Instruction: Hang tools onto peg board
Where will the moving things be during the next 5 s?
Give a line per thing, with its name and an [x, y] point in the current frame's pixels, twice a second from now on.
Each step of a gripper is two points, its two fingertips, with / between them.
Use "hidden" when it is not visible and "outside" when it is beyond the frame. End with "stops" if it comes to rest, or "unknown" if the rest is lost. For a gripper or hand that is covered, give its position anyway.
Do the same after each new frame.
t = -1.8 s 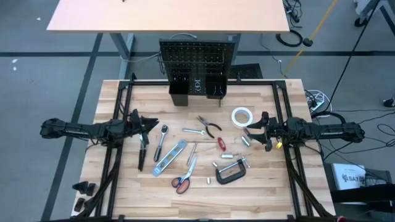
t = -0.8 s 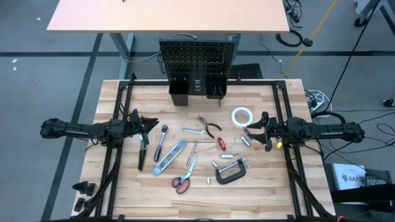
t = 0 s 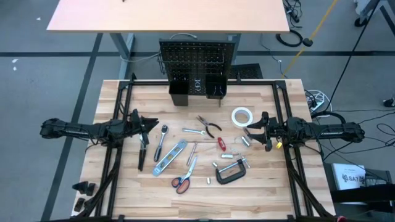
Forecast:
robot's left gripper: [159, 120]/[160, 122] [159, 120]/[160, 122] [159, 120]/[160, 122] [159, 120]/[160, 122] [159, 120]/[160, 122] [159, 119]/[160, 121] [158, 117]/[159, 120] [164, 123]/[165, 126] [170, 124]/[170, 127] [176, 138]/[176, 141] [178, 143]/[178, 146]
robot's right gripper: [247, 135]/[247, 127] [247, 135]/[247, 127] [247, 135]/[247, 127] [247, 135]/[247, 127] [247, 135]/[247, 127] [249, 131]/[248, 124] [253, 125]/[251, 118] [249, 124]/[248, 116] [235, 126]/[235, 117] [227, 136]/[227, 127] [215, 148]/[214, 138]

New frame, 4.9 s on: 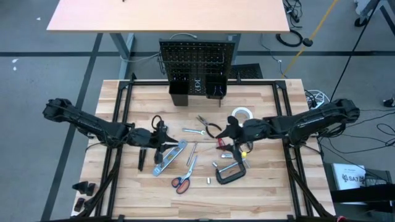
robot's left gripper: [178, 143]/[178, 146] [180, 153]/[180, 156] [178, 152]/[179, 155] [177, 154]/[178, 161] [177, 154]/[179, 161] [176, 146]/[180, 152] stops
robot's right gripper: [216, 148]/[215, 138] [222, 156]/[221, 147] stops

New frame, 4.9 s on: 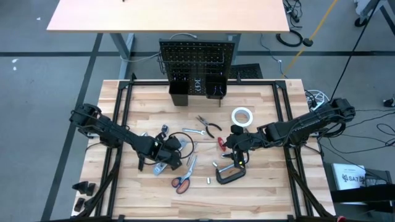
robot's left gripper: [175, 146]/[179, 152] [176, 143]/[180, 150] [176, 143]/[180, 149] [174, 144]/[179, 150] [175, 145]/[179, 152] [186, 146]/[190, 153] [188, 147]/[191, 154] [188, 144]/[194, 154] [187, 145]/[193, 153] stops

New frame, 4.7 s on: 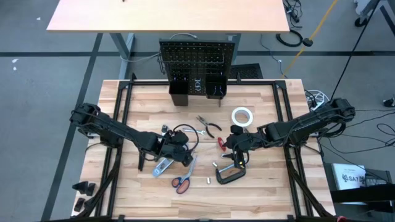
light blue spirit level: [170, 158] [170, 158] [170, 159] [170, 159] [170, 159] [171, 151] [168, 137] [157, 119] [147, 101] [143, 88] [147, 79]
robot's left gripper: [187, 142]/[193, 150] [179, 145]/[185, 153] [174, 148]/[180, 156] [173, 148]/[179, 156] [175, 151]/[178, 155] [180, 144]/[183, 149] [170, 124]/[175, 130] [154, 112]/[161, 116] [147, 95]/[154, 97] [129, 78]/[133, 76] [144, 72]/[148, 69]
robot's right gripper: [223, 156]/[222, 147] [229, 161]/[226, 152] [228, 161]/[226, 152] [228, 161]/[226, 152] [228, 161]/[226, 152] [228, 161]/[226, 152] [229, 161]/[227, 153] [230, 161]/[228, 152] [229, 161]/[227, 152] [229, 161]/[226, 152] [225, 161]/[221, 152]

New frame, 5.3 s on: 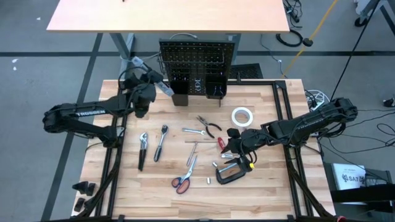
robot's right gripper: [225, 163]/[222, 154] [224, 165]/[220, 156] [224, 165]/[220, 156] [223, 165]/[220, 156] [223, 165]/[220, 156] [223, 165]/[220, 156] [222, 165]/[219, 156] [222, 165]/[219, 156] [224, 142]/[224, 133] [237, 103]/[240, 97] [234, 85]/[237, 82]

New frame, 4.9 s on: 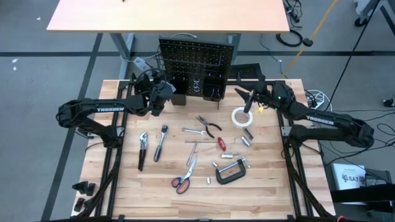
light blue spirit level: [154, 75] [153, 75] [153, 75] [155, 76] [156, 76] [157, 78] [162, 86] [162, 86] [163, 87] [163, 88] [165, 90]
black pegboard with bins: [196, 71] [195, 71] [194, 72] [194, 72] [194, 73] [189, 75] stops
robot's left gripper: [146, 72]/[152, 67] [144, 72]/[149, 67] [144, 72]/[149, 67] [147, 73]/[153, 68] [148, 73]/[154, 68] [147, 72]/[155, 69] [153, 73]/[161, 71] [154, 73]/[162, 72] [153, 73]/[163, 72] [155, 75]/[167, 76] [157, 83]/[168, 86]
robot's right gripper: [235, 88]/[237, 84] [233, 78]/[235, 74] [232, 76]/[234, 72] [232, 77]/[234, 72] [231, 78]/[233, 74] [231, 78]/[233, 74] [231, 78]/[233, 74] [231, 79]/[233, 75] [231, 79]/[233, 75] [231, 80]/[233, 76] [228, 91]/[229, 87]

